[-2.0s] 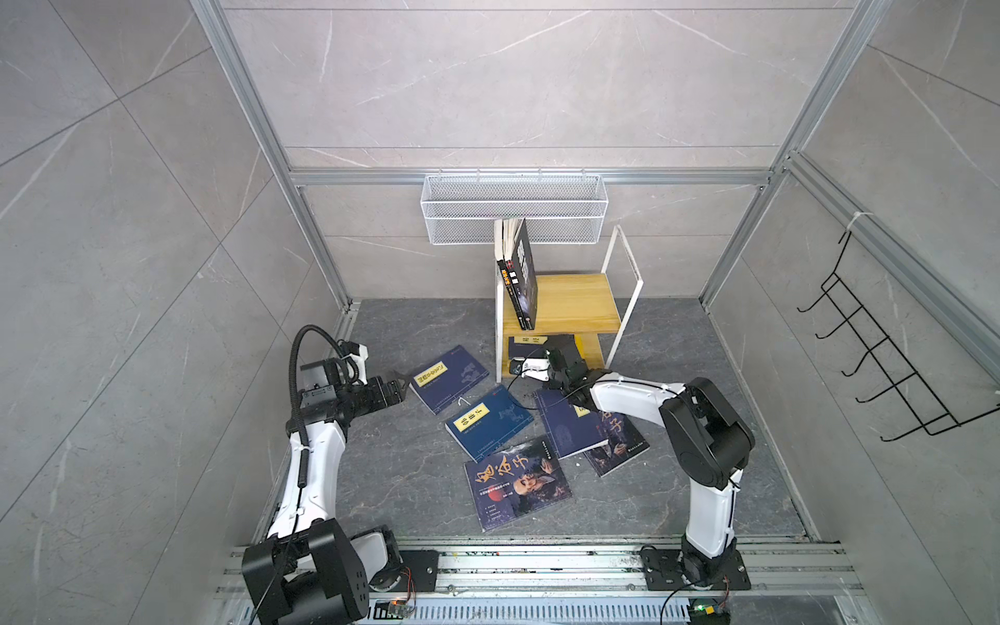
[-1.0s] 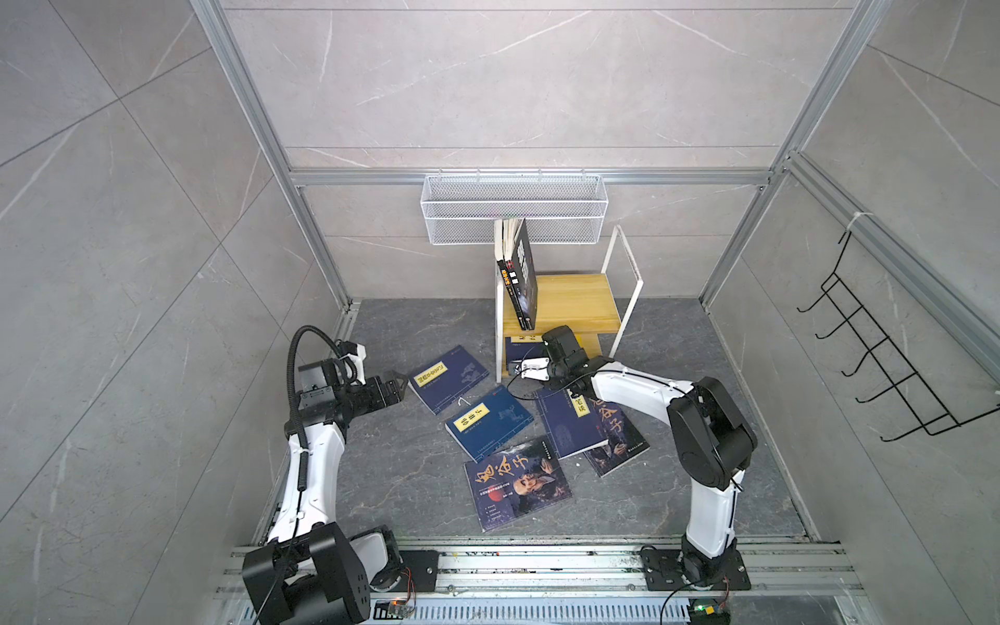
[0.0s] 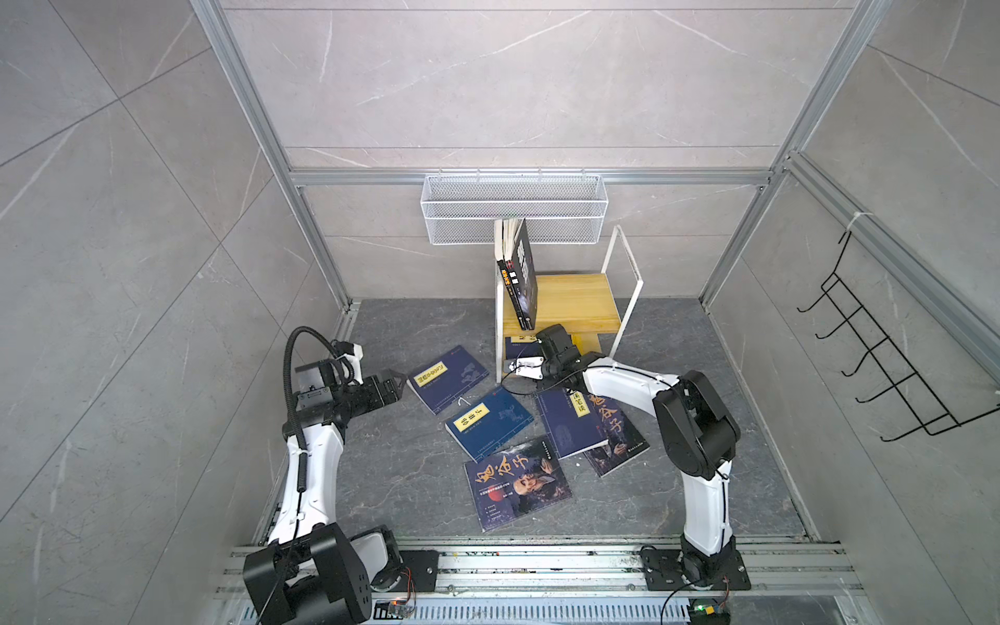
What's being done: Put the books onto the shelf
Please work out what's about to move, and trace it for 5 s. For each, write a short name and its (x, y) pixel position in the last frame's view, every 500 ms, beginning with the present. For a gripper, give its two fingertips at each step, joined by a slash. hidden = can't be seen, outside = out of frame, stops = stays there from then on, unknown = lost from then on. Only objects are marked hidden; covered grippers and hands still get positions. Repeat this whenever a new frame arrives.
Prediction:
robot's left gripper: (372, 390)/(404, 378) (371, 390)/(403, 377) (371, 391)/(402, 378) (371, 391)/(402, 378) (371, 392)/(402, 378) (389, 406)/(411, 385) (420, 447)/(438, 421) (443, 448)/(458, 424) (464, 441)/(476, 422) (469, 433)/(471, 430) (474, 417)/(476, 414)
robot's right gripper: (536, 371)/(536, 360) (537, 365)/(538, 355) (539, 363)/(540, 354) (539, 361)/(539, 352) (537, 363)/(538, 352) (534, 382)/(538, 372) (529, 398)/(530, 397) (527, 405)/(528, 404) (525, 407)/(525, 406) (525, 407)/(526, 406) (535, 409)/(539, 405)

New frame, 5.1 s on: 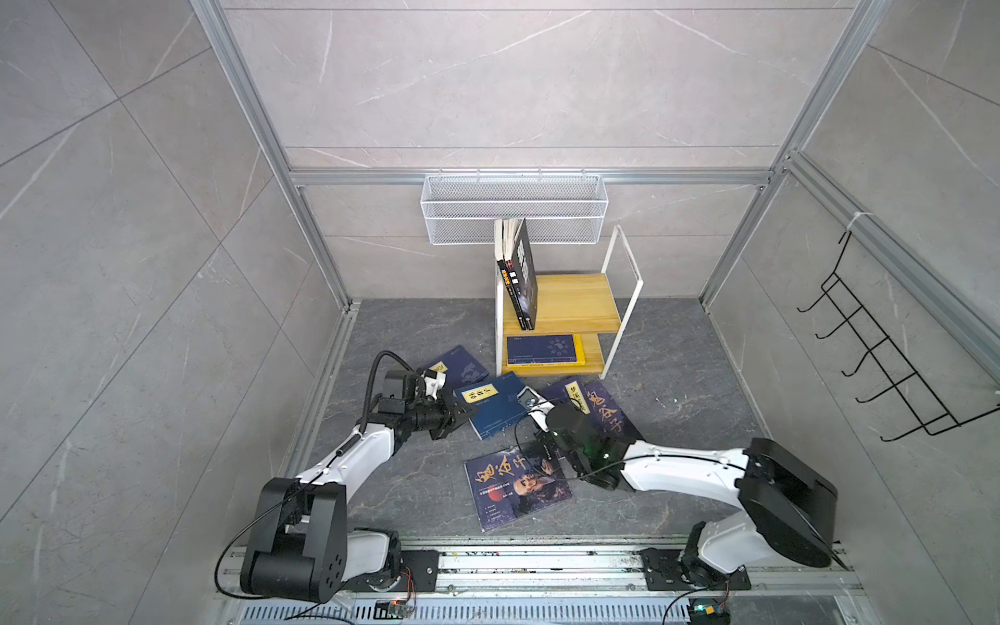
teal-blue book with yellow label: (495, 403) (495, 389) (505, 395) (512, 403) (527, 402) (553, 394) (552, 374) (552, 353) (542, 354) stops
robot's left gripper: (475, 411)/(477, 409) (471, 399)/(472, 397) (479, 402)/(480, 400) (485, 410)/(486, 407) (469, 407)/(476, 393) (393, 398)/(415, 378) (387, 403)/(414, 382) stops
robot's right gripper: (538, 407)/(548, 397) (534, 425)/(550, 403) (524, 426)/(532, 408) (515, 417)/(520, 409) (524, 419)/(525, 417) (566, 403)/(567, 401) (562, 386)/(563, 384) (552, 358)/(552, 356) (538, 363)/(538, 360) (541, 366)/(541, 363) (541, 378)/(541, 366)

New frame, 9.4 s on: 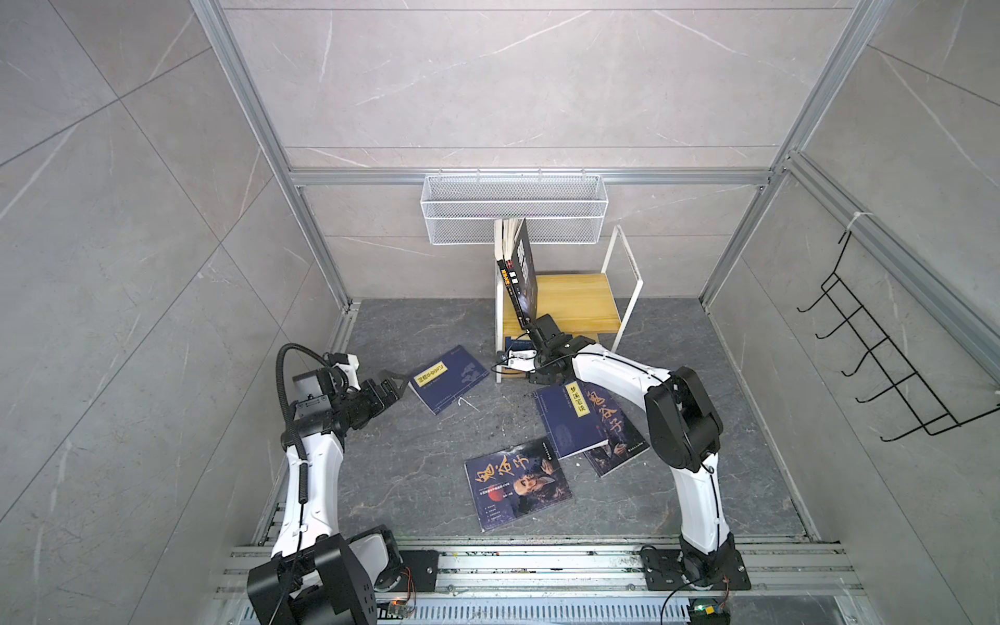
robot's right gripper: (532, 372)/(533, 358) (535, 369)/(536, 357) (541, 362)/(542, 351) (537, 362)/(538, 350) (536, 363)/(538, 352) (535, 363)/(537, 354) (530, 371)/(537, 353) (552, 365)/(576, 351) (564, 352)/(590, 350) stops

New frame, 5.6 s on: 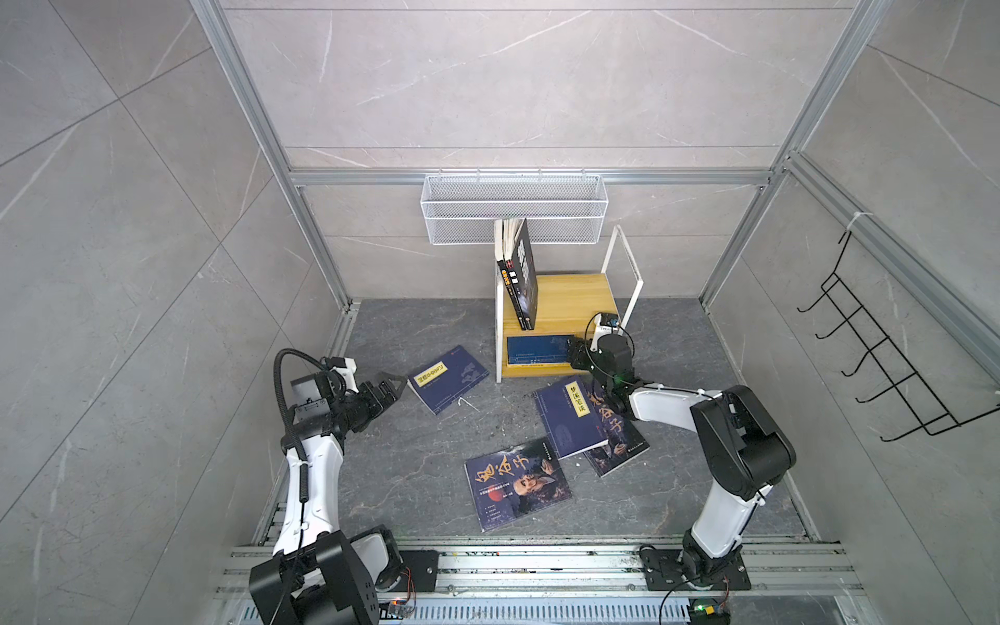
navy book with yellow label: (447, 378) (447, 378) (447, 378) (447, 378) (447, 378) (446, 380) (445, 383) (444, 395) (449, 404) (463, 414) (511, 399)
robot's left gripper: (380, 403)/(405, 380) (380, 403)/(404, 380) (380, 403)/(405, 380) (398, 381)/(415, 365) (406, 372)/(420, 363) (420, 380)/(427, 375) (424, 378)/(426, 377) (432, 385)/(433, 384) (437, 393)/(438, 392) (419, 396)/(438, 385) (391, 408)/(419, 394)
robot's right gripper: (568, 338)/(589, 341) (569, 336)/(588, 341) (546, 379)/(566, 380) (504, 418)/(526, 409) (512, 458)/(546, 432) (525, 455)/(559, 430) (514, 459)/(539, 425) (477, 432)/(488, 397) (457, 427)/(462, 396) (466, 417)/(466, 414) (520, 392)/(521, 390)

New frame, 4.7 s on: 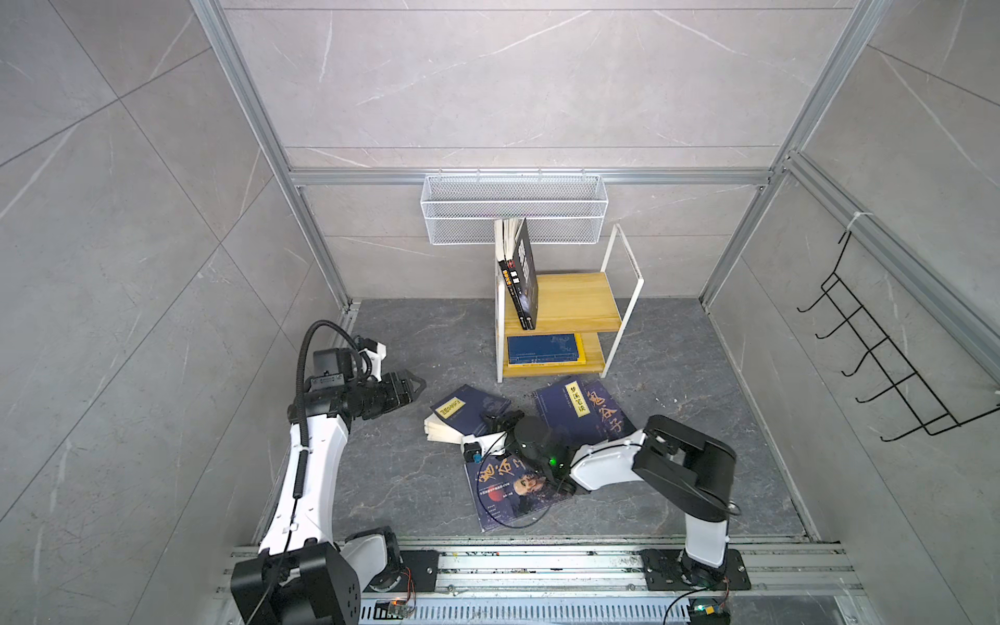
navy book with yellow label: (467, 417) (533, 390) (558, 367) (561, 346) (555, 344) (549, 350) (547, 348) stops
robot's right gripper: (481, 416)/(482, 413) (545, 391)/(546, 388) (573, 378)/(574, 375) (568, 349)/(568, 347) (551, 349)/(551, 347) (550, 366)/(551, 353) (546, 359)/(547, 357) (542, 353)/(543, 348) (539, 366)/(543, 347) (535, 381)/(537, 362) (526, 375)/(528, 360)

